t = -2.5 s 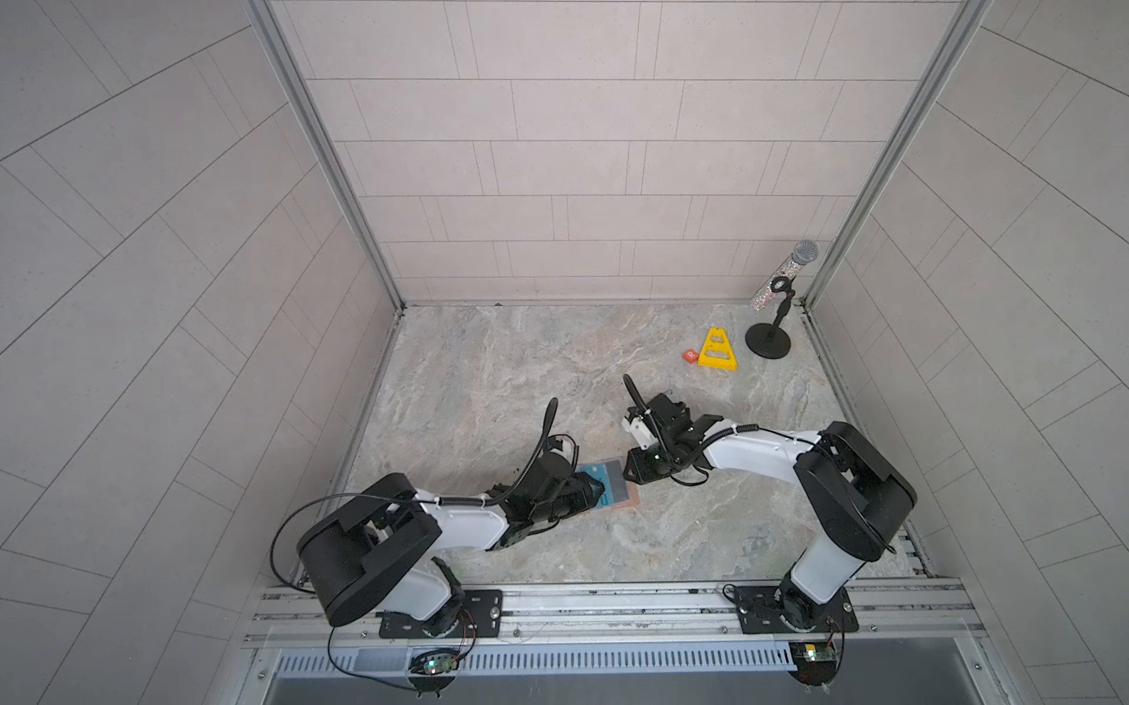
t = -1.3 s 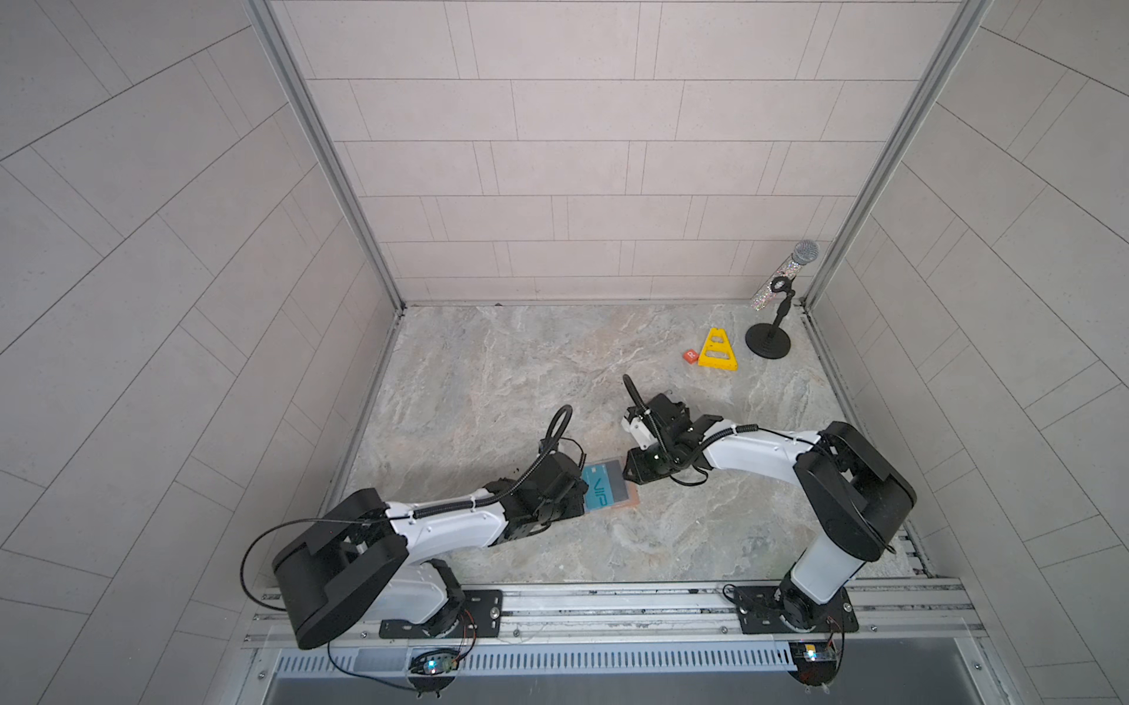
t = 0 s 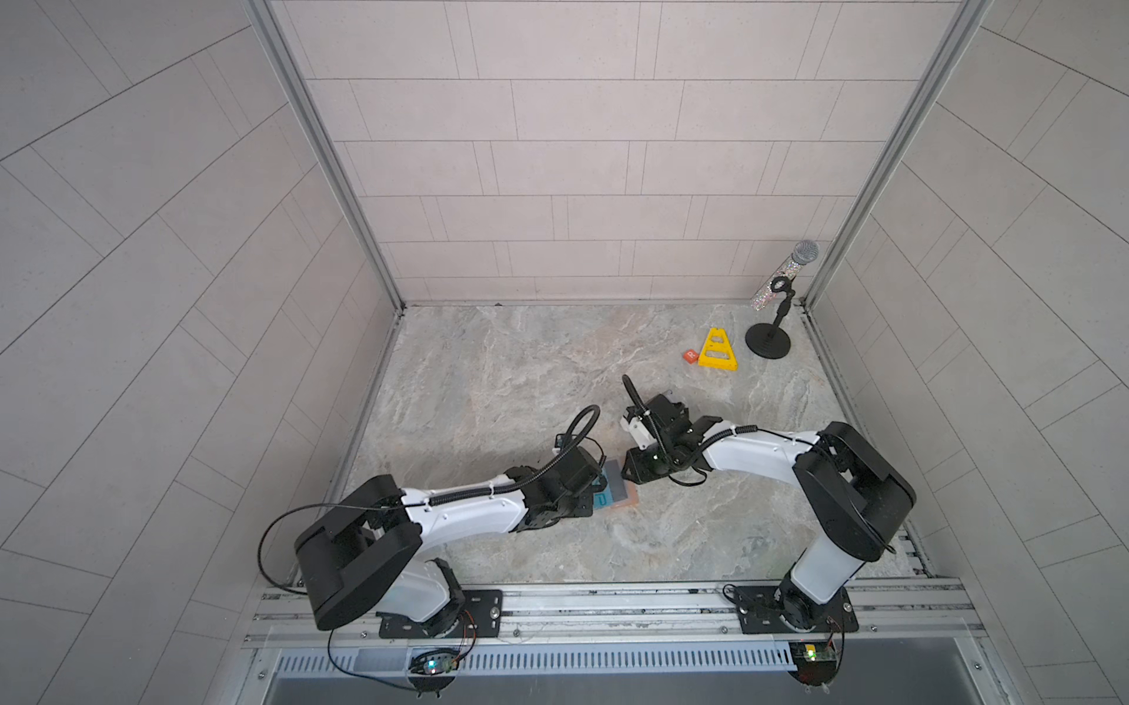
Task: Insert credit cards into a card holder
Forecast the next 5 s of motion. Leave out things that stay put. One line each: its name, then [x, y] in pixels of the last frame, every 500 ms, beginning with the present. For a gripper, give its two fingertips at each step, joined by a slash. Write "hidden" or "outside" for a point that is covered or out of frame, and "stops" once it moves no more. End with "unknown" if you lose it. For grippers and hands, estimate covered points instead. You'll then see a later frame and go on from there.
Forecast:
left gripper: [593, 493]/[591, 486] [597, 493]/[595, 486] [602, 492]/[600, 485] [605, 491]/[603, 484] [607, 490]/[605, 483] [608, 489]/[607, 481] [612, 488]/[612, 477] [614, 488]/[614, 476] [594, 493]/[594, 476] [573, 499]/[575, 476] [573, 501]/[575, 476]
right gripper: [623, 472]/[626, 479] [623, 472]/[626, 479] [623, 472]/[626, 479] [623, 472]/[627, 479] [624, 472]/[628, 479] [624, 472]/[628, 479] [624, 472]/[627, 479] [623, 475]/[626, 482] [617, 479]/[621, 485] [608, 482]/[612, 488] [595, 485]/[600, 490]

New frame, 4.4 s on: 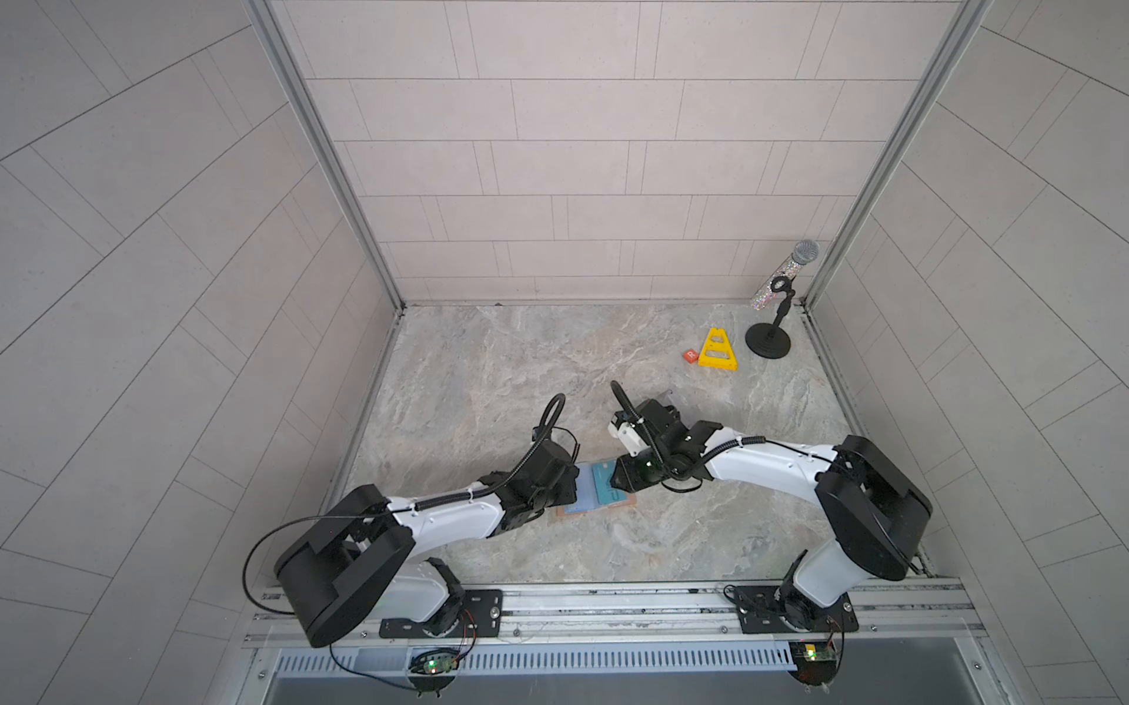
left gripper: [573, 499]/[575, 476] [573, 501]/[575, 476] [574, 501]/[575, 476] [576, 495]/[578, 470] [570, 486]/[573, 464] [559, 488]/[561, 465] [586, 472]/[589, 451] [628, 443]/[630, 426] [654, 428]/[653, 414] stops
right gripper: [612, 481]/[616, 486] [595, 486]/[600, 491] [594, 483]/[599, 488] [593, 475]/[599, 481] [625, 448]/[632, 456] [674, 425]/[681, 434] [674, 405]/[681, 416] stops

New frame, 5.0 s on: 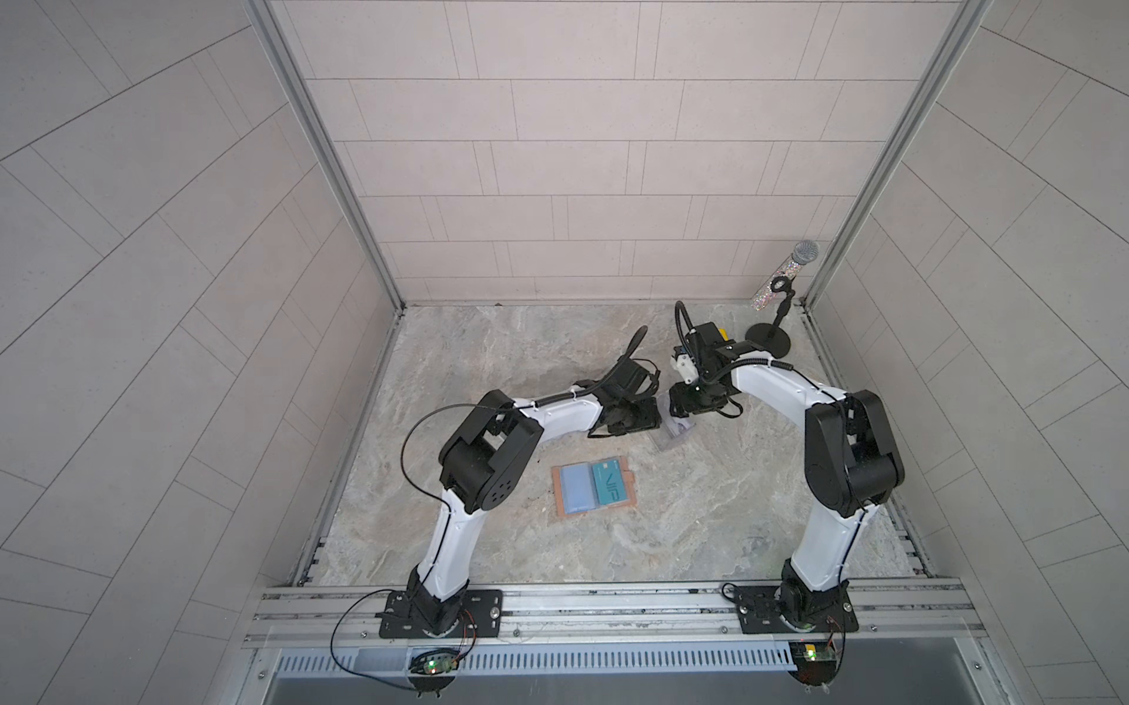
white patterned credit card: [672, 414] [673, 414] [675, 413] [676, 412] [677, 410] [682, 406] [678, 413] [656, 438] [628, 464] [615, 475] [609, 478]
left gripper: [660, 425]/[656, 411] [658, 427]/[654, 411] [658, 427]/[654, 411] [658, 427]/[654, 411] [658, 427]/[654, 411] [656, 419]/[653, 404] [620, 436]/[621, 418] [585, 470]/[588, 449] [571, 496]/[574, 475] stops
right gripper: [670, 409]/[677, 416] [672, 410]/[676, 415] [673, 407]/[677, 412] [676, 403]/[680, 408] [678, 401]/[682, 406] [684, 394]/[688, 399] [680, 404]/[683, 410] [656, 432]/[660, 438] [630, 459]/[633, 464] [615, 467]/[618, 473] [609, 469]/[612, 474]

